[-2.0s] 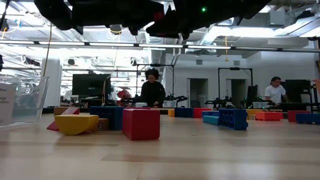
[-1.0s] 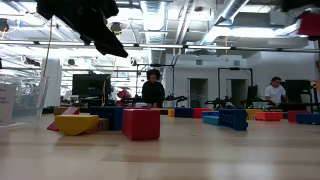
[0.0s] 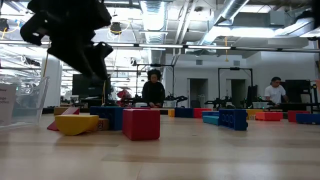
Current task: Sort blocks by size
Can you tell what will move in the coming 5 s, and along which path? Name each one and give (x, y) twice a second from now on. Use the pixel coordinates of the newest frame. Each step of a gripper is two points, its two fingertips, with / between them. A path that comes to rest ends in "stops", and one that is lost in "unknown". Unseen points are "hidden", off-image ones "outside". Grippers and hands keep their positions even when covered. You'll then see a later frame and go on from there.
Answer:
large dark blue block: (109, 118) (111, 118) (113, 118) (119, 109) (156, 50) (171, 23) (173, 27) (218, 33) hidden hidden hidden
numbered wooden block: (94, 124) (96, 124) (99, 124) (102, 123) stops
robot's left gripper: (104, 80)/(90, 78) (104, 101)/(85, 100) (111, 116)/(93, 116) (116, 104)/(110, 104) (152, 52)/(149, 50) (167, 28)/(164, 25) (167, 29)/(164, 26) (157, 51)/(151, 48) (135, 68)/(123, 64) (120, 71)/(97, 70) (140, 91)/(106, 92)
robot's right gripper: (301, 19)/(302, 33) (224, 39)/(227, 45) (220, 38)/(222, 44) (228, 35)/(229, 39) (203, 17)/(203, 26) (176, 17)/(180, 23) (174, 18)/(175, 21) (228, 26)/(224, 30) outside outside (275, 26)/(269, 33)

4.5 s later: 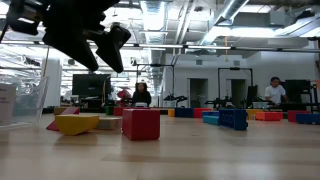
large red rectangular block: (141, 124) (142, 123) (143, 123) (149, 105) (162, 61) (168, 36) (169, 22) (170, 9) (278, 23) hidden hidden
robot's left gripper: (120, 71)/(97, 70) (140, 91)/(106, 92) (146, 112)/(116, 116) (147, 126)/(133, 130) (158, 75)/(150, 73) (170, 36)/(168, 33) (176, 9)/(174, 6) (176, 7)/(175, 2) (140, 36)/(132, 28) (103, 75)/(84, 71) (91, 102)/(77, 100)
robot's right gripper: outside (275, 26)/(269, 33) (276, 35)/(270, 41) (275, 35)/(269, 41) (284, 43)/(279, 46) outside/(199, 1) outside outside (265, 17)/(258, 29) outside (289, 22)/(287, 33)

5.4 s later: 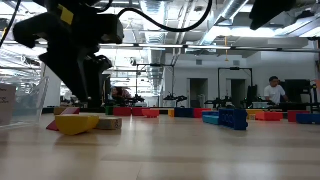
numbered wooden block: (102, 123) (102, 123) (101, 123) (117, 96) (136, 69) (159, 42) (181, 14) (186, 6) (193, 12) hidden hidden
robot's left gripper: (99, 101)/(86, 99) (103, 113)/(87, 112) (99, 126)/(86, 128) (112, 107)/(106, 107) (150, 64)/(146, 63) (180, 30)/(179, 27) (188, 11)/(188, 7) (189, 7)/(189, 3) (179, 30)/(179, 24) (130, 59)/(117, 55) (109, 73)/(88, 70)
robot's right gripper: (249, 21)/(249, 31) (241, 19)/(241, 30) (240, 18)/(240, 29) (246, 24)/(245, 32) (245, 18)/(243, 26) outside outside outside outside/(197, 5) outside outside

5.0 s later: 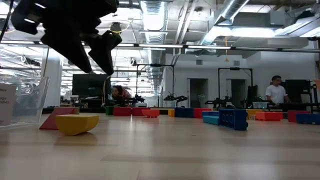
yellow half-round block: (77, 124) (77, 124) (77, 124) (79, 124) (82, 124) (21, 60) hidden hidden hidden hidden hidden
robot's left gripper: (109, 73)/(88, 70) (90, 93)/(62, 88) (93, 98)/(66, 94) (90, 122)/(62, 126) (87, 122)/(74, 125) (18, 63)/(1, 58) (14, 66)/outside (57, 78)/(26, 69) (66, 99)/(34, 99) (76, 110)/(49, 110) (75, 116)/(55, 116)
robot's right gripper: outside (265, 29)/(263, 34) (255, 32)/(255, 37) (254, 31)/(254, 36) (254, 31)/(254, 36) (256, 32)/(255, 37) (253, 31)/(252, 36) (251, 31)/(250, 35) (250, 30)/(249, 35) stops

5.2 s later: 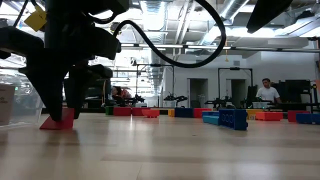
red triangular block: (59, 119) (73, 116) (59, 76) hidden hidden hidden hidden hidden hidden hidden hidden
small orange-red studded brick: (150, 114) (150, 114) (150, 114) (150, 114) (150, 114) (150, 114) (150, 114) (152, 113) (158, 112) stops
robot's left gripper: (71, 117)/(56, 118) (80, 112)/(79, 112) (78, 75)/(78, 75) (31, 42)/(30, 42) (63, 50)/(49, 50) (100, 70)/(94, 70) (138, 88)/(139, 87) (149, 104)/(154, 105) (153, 109)/(158, 111) (158, 101)/(163, 100) (163, 111)/(167, 112)
robot's right gripper: (247, 29)/(247, 34) (247, 29)/(247, 33) (247, 29)/(247, 33) (247, 28)/(246, 33) (246, 28)/(246, 32) (236, 43)/(236, 45) (202, 59)/(206, 59) (202, 57)/(205, 56) stops

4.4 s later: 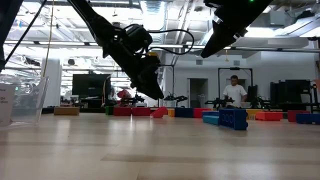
small orange-red studded brick: (158, 112) (158, 113) (158, 113) (158, 114) (158, 114) (158, 114) (154, 100) (97, 77) (7, 52) hidden hidden
robot's left gripper: (157, 98)/(162, 97) (162, 111)/(167, 112) (164, 110)/(165, 110) (160, 92)/(160, 92) (163, 102)/(166, 103) (161, 112)/(164, 114) (158, 112)/(159, 113) (119, 64)/(116, 61) (7, 58)/outside (11, 61)/outside (67, 81)/(58, 81)
robot's right gripper: (202, 57)/(205, 56) (200, 56)/(204, 55) (200, 56)/(203, 55) (200, 55)/(203, 55) (196, 52)/(200, 52) (196, 52)/(200, 52) (198, 51)/(201, 51) (205, 57)/(207, 59) (195, 51)/(198, 54) stops

